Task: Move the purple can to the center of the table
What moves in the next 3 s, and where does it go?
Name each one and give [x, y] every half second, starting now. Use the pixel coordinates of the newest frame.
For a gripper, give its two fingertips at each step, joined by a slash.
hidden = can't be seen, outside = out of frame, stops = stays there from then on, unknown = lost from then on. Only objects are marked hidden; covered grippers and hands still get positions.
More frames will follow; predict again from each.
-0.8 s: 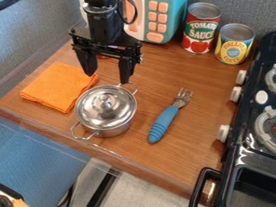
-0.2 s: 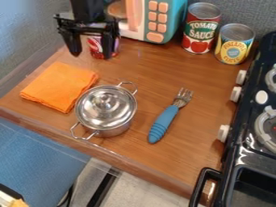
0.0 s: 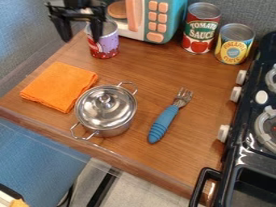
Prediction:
purple can: [103, 39] [103, 39] [103, 39] [114, 41] [137, 49] [165, 59] [182, 65]
black robot gripper: [67, 41]/[96, 41] [53, 28]/[79, 30] [49, 20]/[72, 24] [71, 30]/[93, 36] [96, 37]/[117, 44] [122, 41]/[144, 50] [136, 36]/[161, 45]

